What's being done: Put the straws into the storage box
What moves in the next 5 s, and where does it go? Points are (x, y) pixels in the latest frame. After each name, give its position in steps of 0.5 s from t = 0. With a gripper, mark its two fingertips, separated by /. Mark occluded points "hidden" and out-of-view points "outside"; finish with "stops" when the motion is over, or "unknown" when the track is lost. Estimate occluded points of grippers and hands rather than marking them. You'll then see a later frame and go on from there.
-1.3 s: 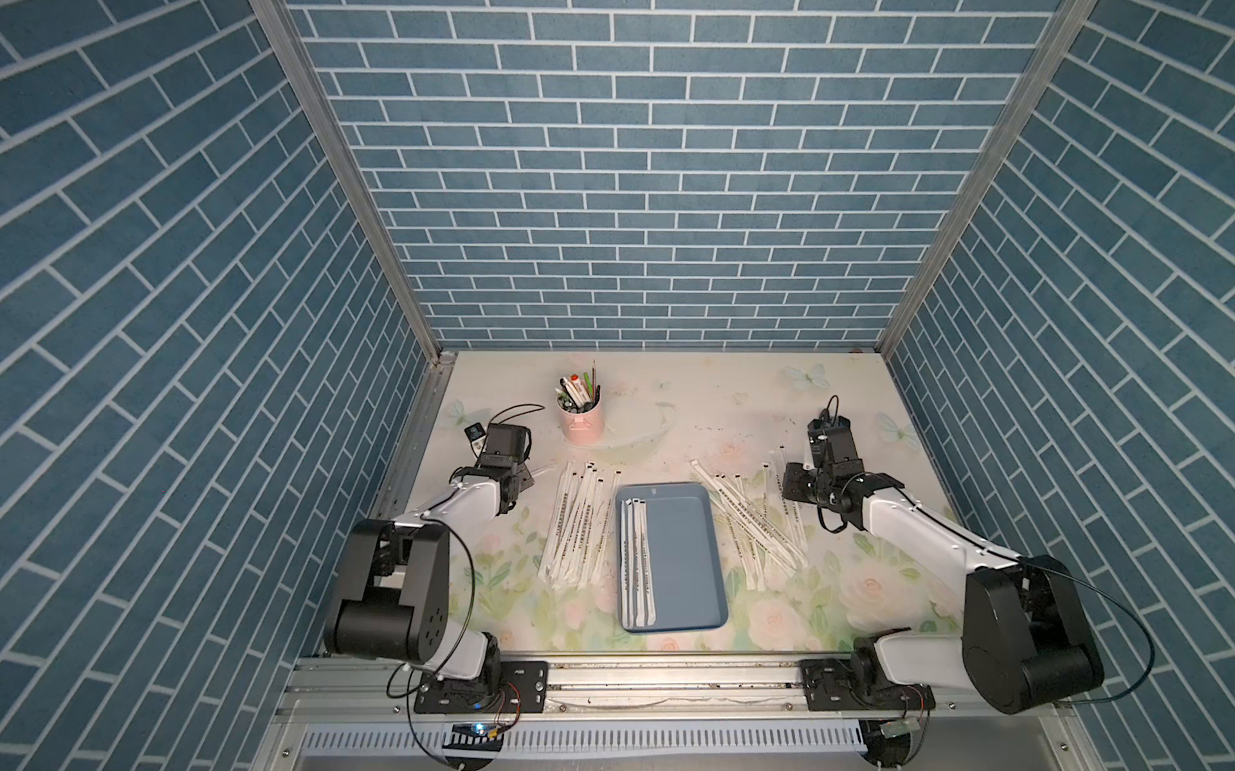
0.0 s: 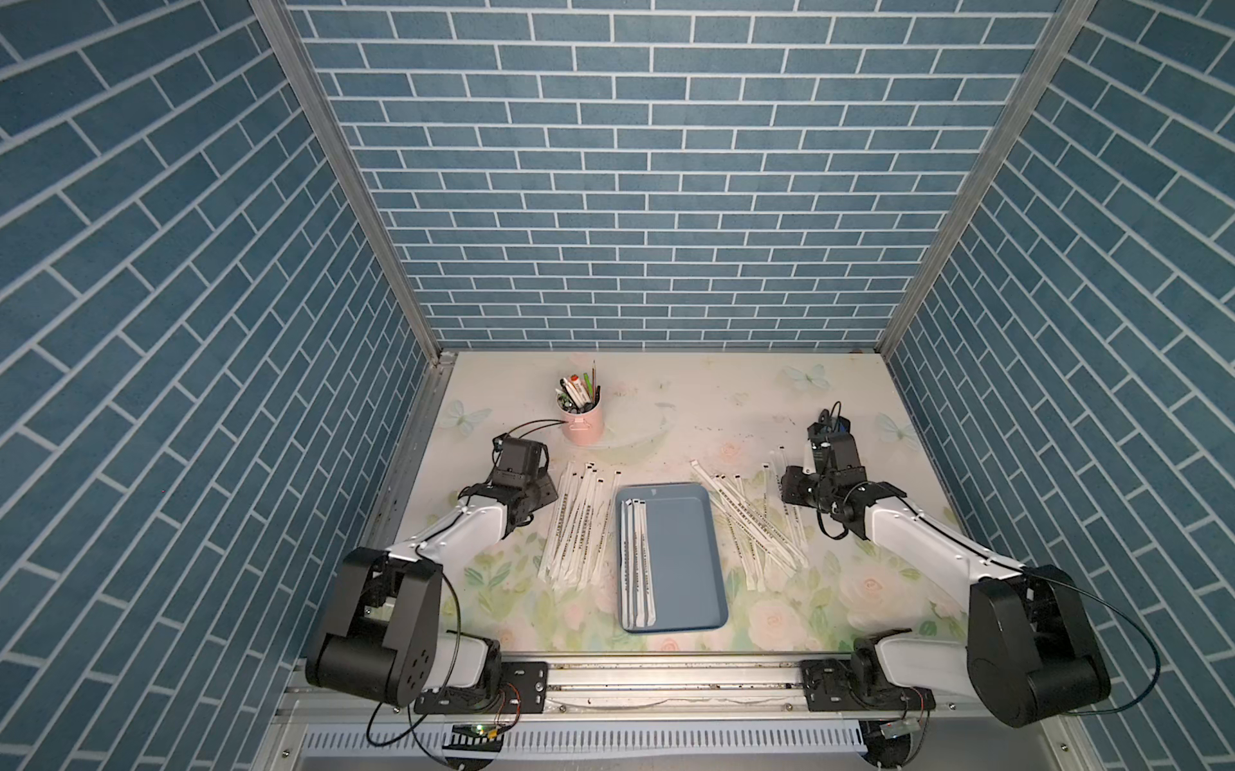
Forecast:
paper-wrapped straw: (554, 524) (552, 524) (550, 524) (548, 524) (546, 524) (546, 520) (600, 530) (671, 555) (659, 557) stops
robot's left gripper: (527, 493)/(546, 484) (548, 512)/(558, 508) (537, 512)/(546, 509) (530, 508)/(538, 506) (536, 510)/(543, 507) (538, 504)/(540, 504) (609, 493)/(611, 492) (673, 538)/(674, 537) (655, 540)/(657, 540) stops

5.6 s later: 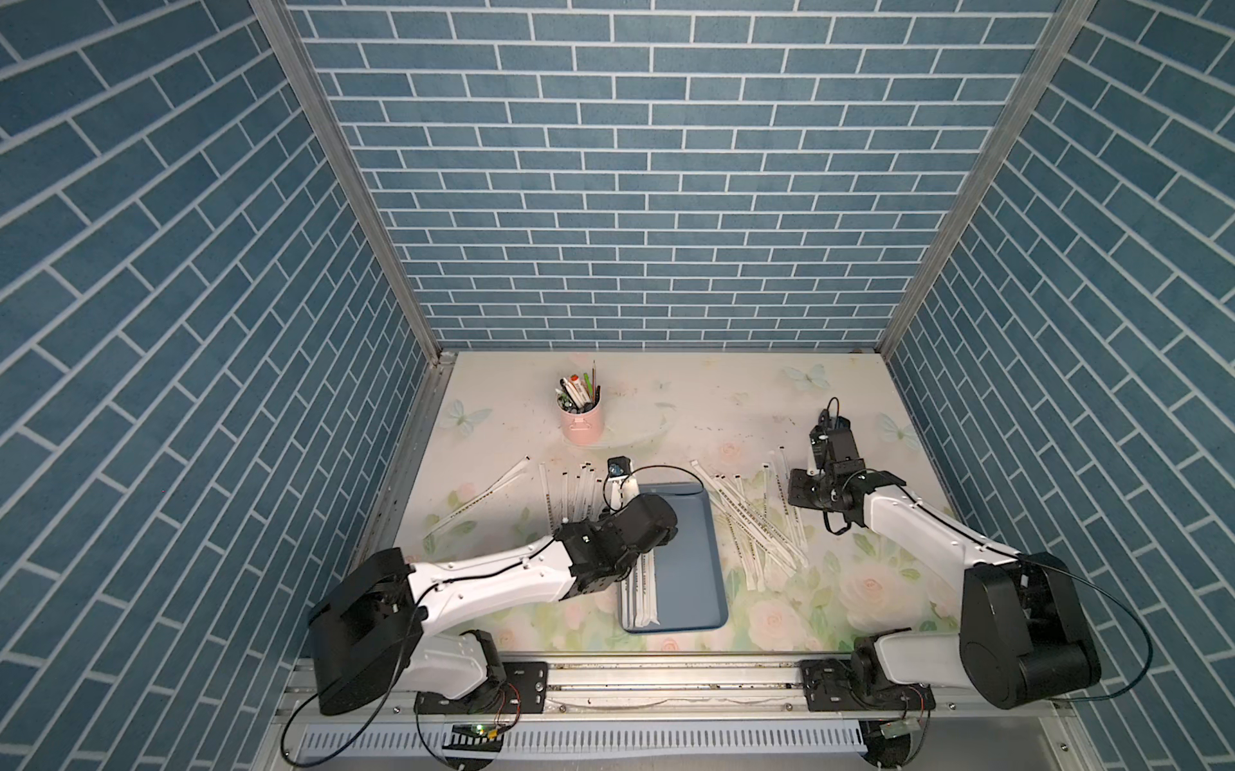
paper-wrapped straw: (793, 501) (793, 501) (792, 501) (762, 491) (683, 529) (653, 549) (653, 553) stops
robot's left gripper: (635, 508)/(663, 504) (608, 492)/(643, 488) (604, 494)/(638, 489) (581, 493)/(614, 486) (572, 513)/(602, 505) (571, 514)/(599, 506) (570, 518)/(599, 510) (570, 518)/(598, 510) (561, 513)/(586, 506) (536, 498)/(551, 492) (538, 495)/(549, 491)
robot's right gripper: (792, 488)/(806, 490) (789, 501)/(801, 503) (793, 505)/(795, 505) (772, 474)/(772, 474) (667, 535)/(667, 535) (651, 559)/(652, 559) (656, 559)/(657, 559) (656, 561)/(659, 561) (654, 560)/(661, 561) (669, 499)/(684, 500) (678, 497)/(694, 496)

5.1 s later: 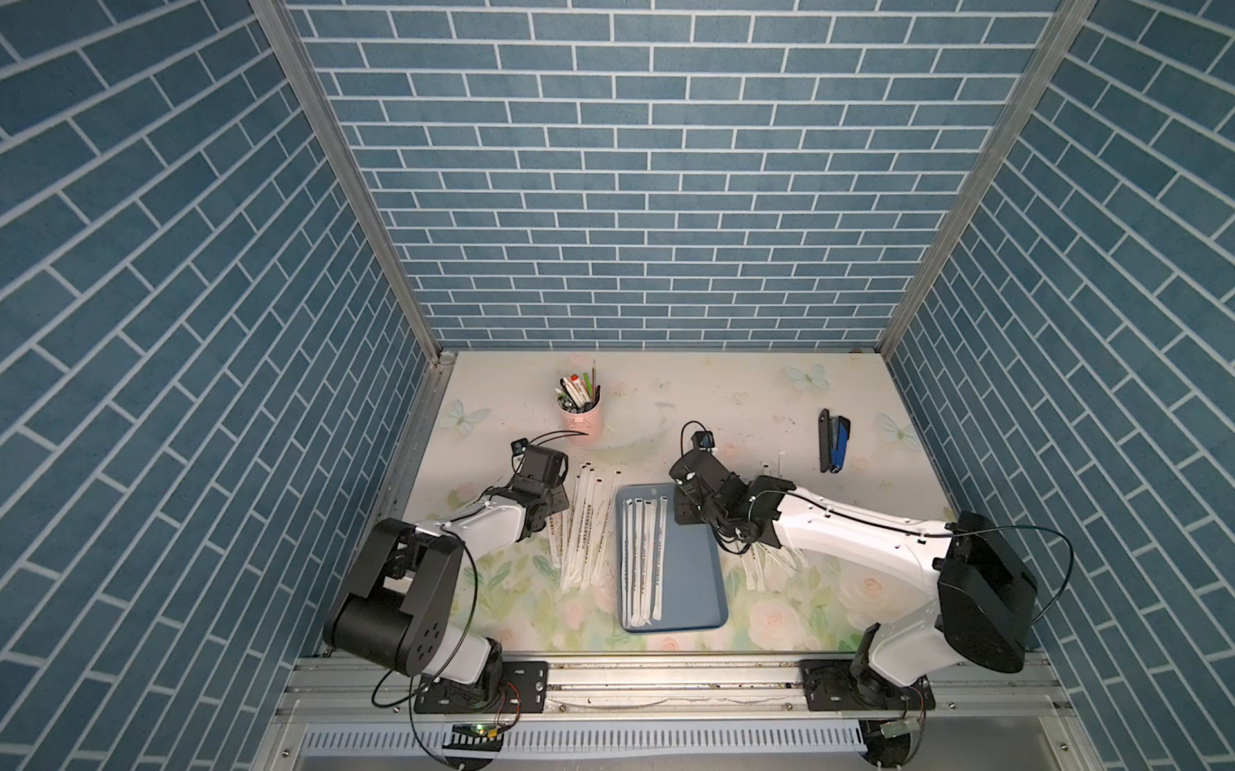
paper-wrapped straw: (554, 524) (554, 524) (554, 524) (554, 524) (554, 524) (552, 522) (585, 505) (668, 549) (670, 562) stops
robot's left gripper: (539, 496)/(550, 492) (546, 499)/(549, 498) (542, 487)/(543, 486) (542, 504)/(552, 500) (548, 504)/(554, 502) (548, 505)/(550, 504) (583, 480)/(585, 480) (671, 532)/(673, 532) (675, 545)/(676, 545) (666, 555)/(668, 554) (668, 552)/(669, 552)
robot's right gripper: (677, 496)/(693, 495) (677, 497)/(692, 496) (678, 499)/(692, 498) (679, 501)/(693, 500) (679, 500)/(693, 500) (679, 500)/(692, 499) (685, 499)/(698, 499) (708, 491)/(716, 492) stops

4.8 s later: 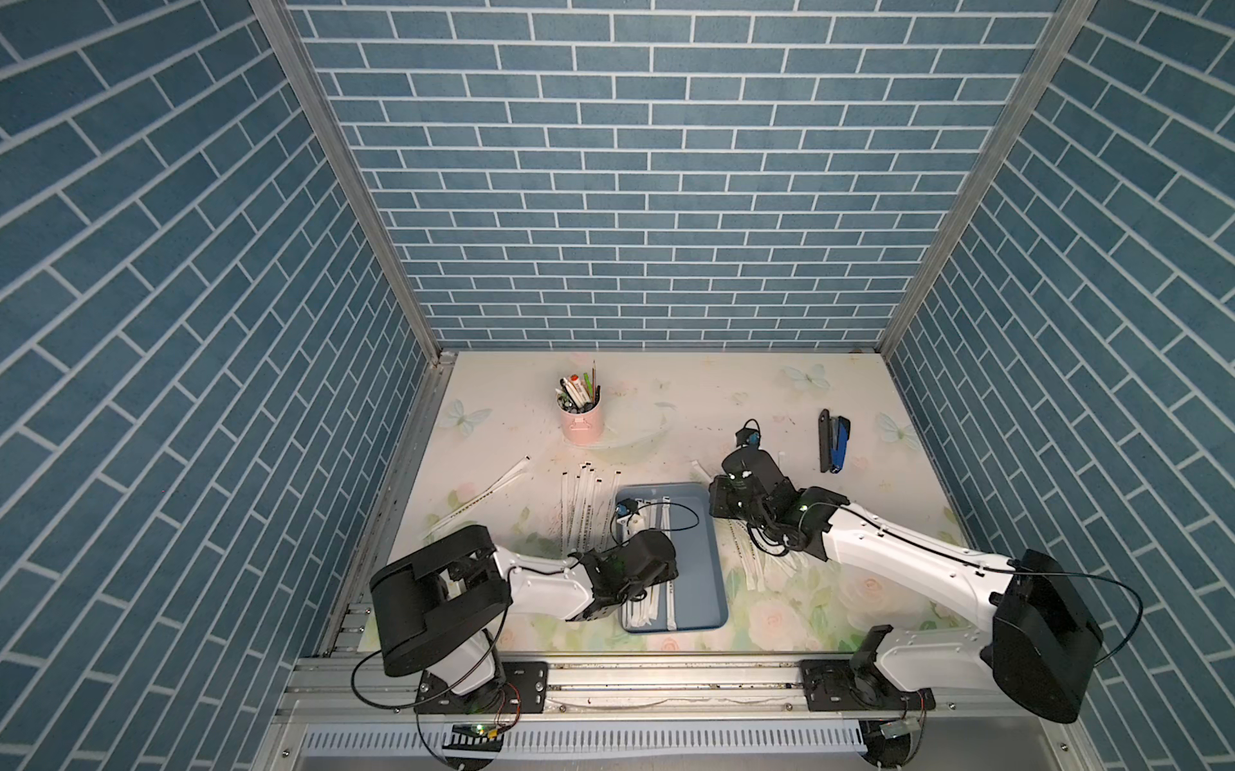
paper-wrapped straw: (785, 511) (785, 511) (785, 511) (785, 511) (785, 511) (785, 511) (785, 511) (786, 510) (788, 505) (770, 493) (716, 513)
robot's left gripper: (668, 552)/(670, 552) (664, 553)/(665, 553) (663, 547)/(666, 546) (658, 542)/(664, 541) (608, 495)/(643, 491) (573, 481)/(609, 474) stops
robot's right gripper: (710, 487)/(718, 488) (710, 488)/(718, 489) (709, 490)/(717, 491) (707, 493)/(715, 494) (753, 493)/(764, 494) (783, 500)/(796, 502) (779, 502)/(789, 503) (780, 503)/(786, 504) (788, 500)/(789, 500) (788, 471)/(789, 471) (699, 508)/(699, 508)

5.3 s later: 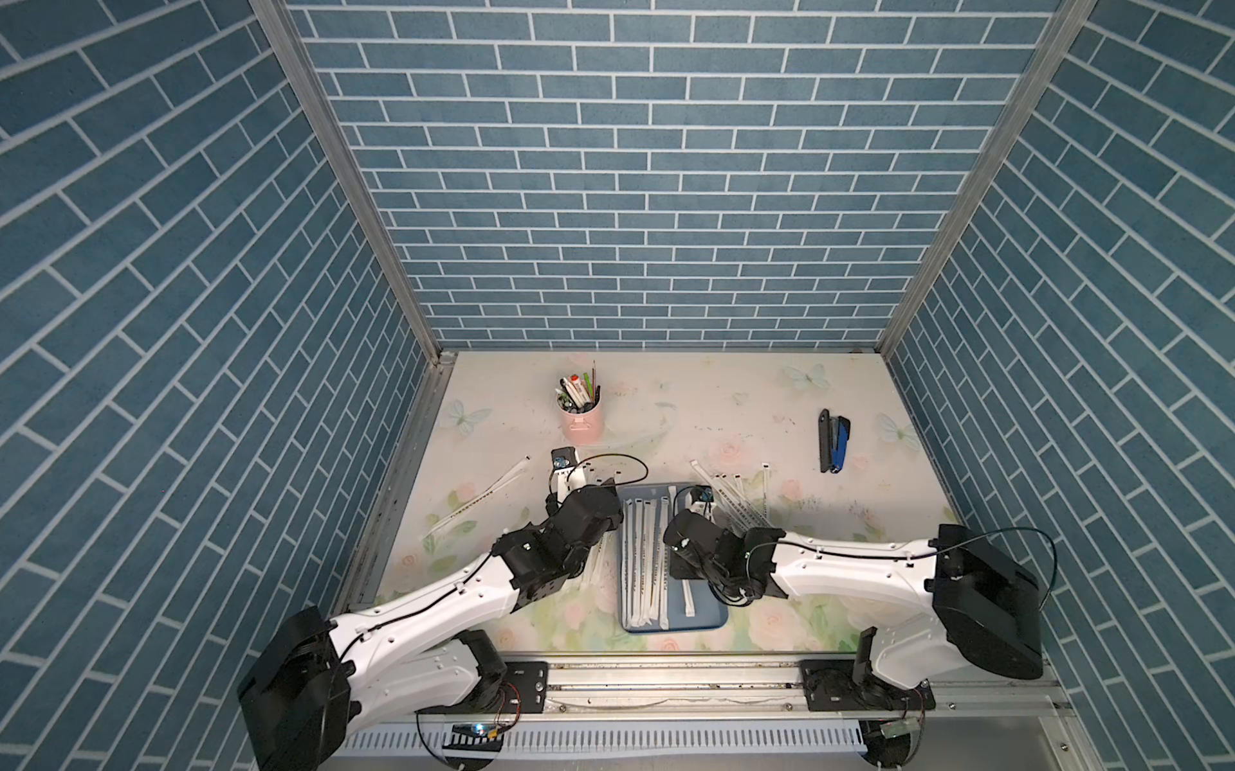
robot's left gripper: (578, 488)/(613, 482) (577, 491)/(612, 485) (580, 491)/(614, 485) (580, 491)/(615, 485) (582, 492)/(617, 486) (583, 491)/(617, 486) (557, 482)/(584, 476) (544, 495)/(556, 492) (555, 506)/(562, 504) (553, 492)/(567, 489) (559, 503)/(570, 501)
robot's right gripper: (679, 550)/(680, 550) (677, 554)/(678, 554) (673, 556)/(674, 556) (671, 555)/(673, 556) (668, 553)/(671, 554) (666, 549)/(676, 551) (682, 522)/(699, 523) (714, 494)/(731, 495) stops

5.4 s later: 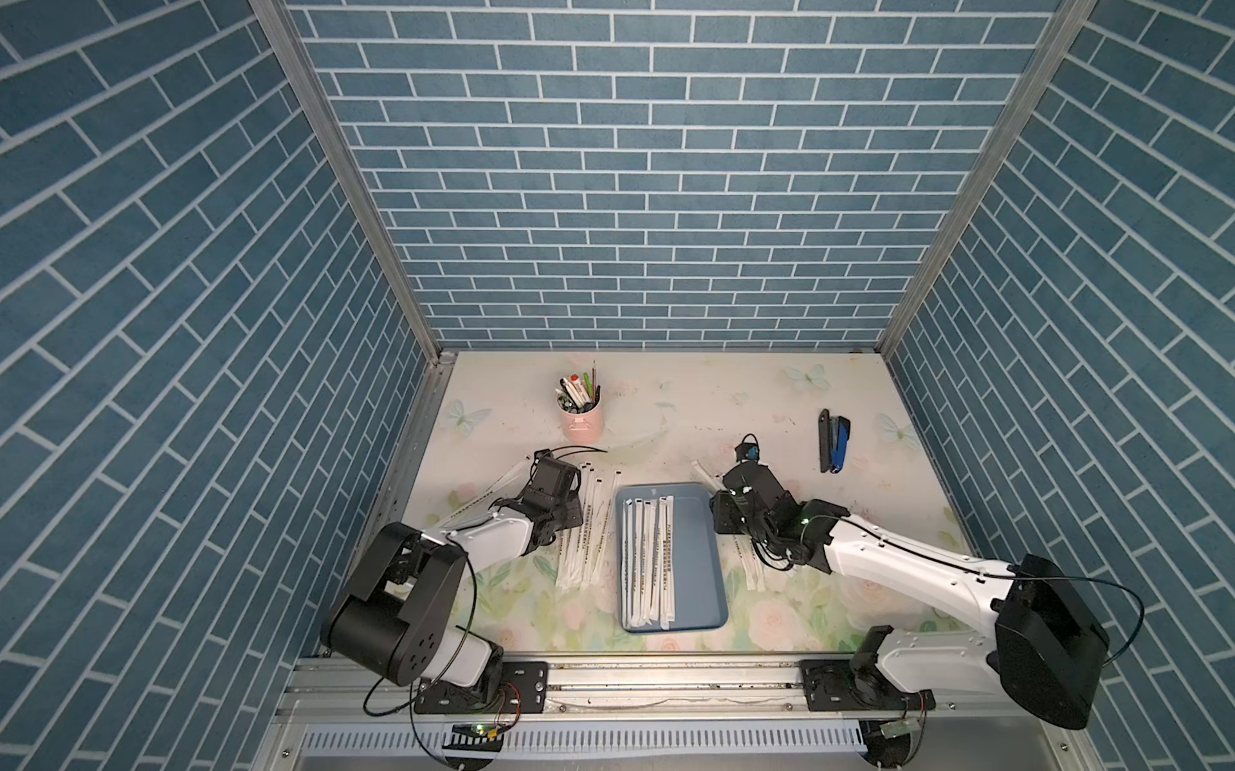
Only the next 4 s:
paper-wrapped straw: (563, 530) (561, 530) (560, 530) (562, 530) (569, 524) (616, 503) (684, 549) (680, 559) (679, 561)
robot's left gripper: (561, 508)/(567, 507) (558, 505)/(560, 505) (550, 506)/(563, 503) (555, 515)/(562, 513) (553, 511)/(554, 511) (605, 477)/(607, 476) (687, 529)/(689, 528) (679, 542)/(680, 542) (676, 544)/(677, 543)
robot's right gripper: (711, 502)/(727, 503) (710, 500)/(726, 501) (710, 500)/(725, 500) (709, 500)/(725, 501) (709, 501)/(724, 501) (713, 494)/(728, 495) (731, 480)/(746, 482) stops

